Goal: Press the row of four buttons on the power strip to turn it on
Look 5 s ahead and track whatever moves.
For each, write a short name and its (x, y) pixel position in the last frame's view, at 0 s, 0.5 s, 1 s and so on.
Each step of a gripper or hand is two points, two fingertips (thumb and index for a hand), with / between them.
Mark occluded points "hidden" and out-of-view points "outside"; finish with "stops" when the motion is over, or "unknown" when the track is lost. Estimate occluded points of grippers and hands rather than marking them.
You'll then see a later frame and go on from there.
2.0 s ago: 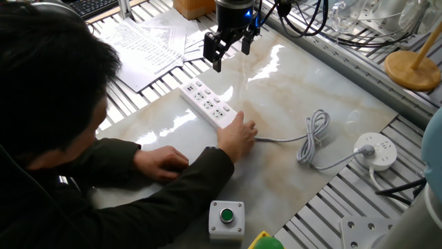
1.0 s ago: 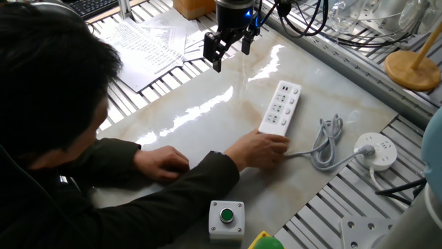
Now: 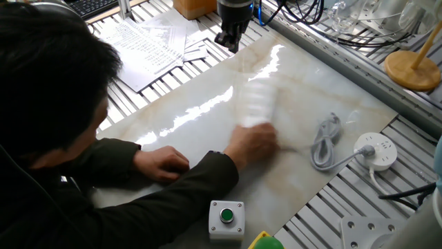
white rectangular power strip: (258, 105) (224, 100) (229, 98) stops
human hand on the right: (238, 126)/(269, 124) (232, 122)/(258, 116) (239, 124)/(262, 119) stops
gripper: (233, 51)/(233, 51) (240, 53)/(241, 53) (248, 55)/(248, 54) (247, 49)/(247, 48) (241, 52)/(241, 52) (239, 59)/(239, 59) (242, 78)/(242, 78) (250, 85)/(250, 85) (253, 83)/(253, 83) (249, 91)/(249, 91) (244, 95)/(244, 94)

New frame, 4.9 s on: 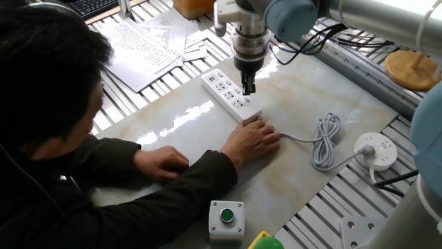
gripper: (245, 94)/(245, 94) (243, 97)/(243, 97) (244, 100)/(244, 100) (245, 94)/(245, 94) (245, 96)/(245, 96) (247, 100)/(247, 100) (248, 97)/(248, 97) (244, 90)/(244, 90) (241, 85)/(241, 84) (241, 89)/(241, 88) (242, 93)/(242, 93)

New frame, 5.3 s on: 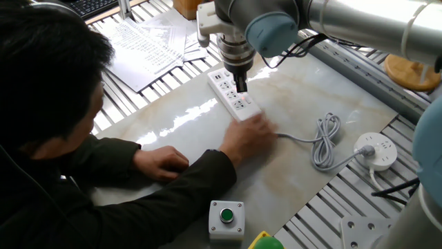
white rectangular power strip: (235, 98) (234, 99) (233, 100) (233, 101) (233, 101) (229, 97) (225, 94) stops
bundled grey power cord: (325, 142) (323, 142) (322, 141) (321, 141) (321, 141) (319, 141) (317, 140) stops
human hand on the right: (233, 120)/(261, 116) (231, 121)/(260, 116) (229, 121)/(259, 116) (227, 121)/(258, 116) (227, 121)/(258, 116) (227, 118)/(251, 111) (227, 116)/(245, 107) stops
gripper: (240, 89)/(240, 89) (236, 79)/(236, 79) (235, 80)/(235, 80) (235, 85)/(234, 84) (235, 91)/(235, 90) (237, 84)/(237, 84) (237, 75)/(237, 74) (239, 77)/(239, 77) (236, 79)/(236, 78) (233, 73)/(233, 73) (220, 55)/(220, 55)

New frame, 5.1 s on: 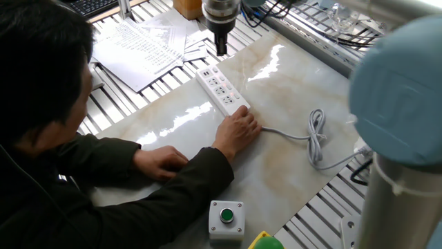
gripper: (219, 55)/(219, 54) (216, 59)/(216, 59) (215, 66)/(215, 65) (215, 68)/(215, 68) (214, 73)/(214, 73) (218, 75)/(218, 75) (221, 62)/(221, 61) (221, 63)/(221, 63) (221, 69)/(221, 69) (220, 73)/(220, 72) (223, 65)/(223, 65)

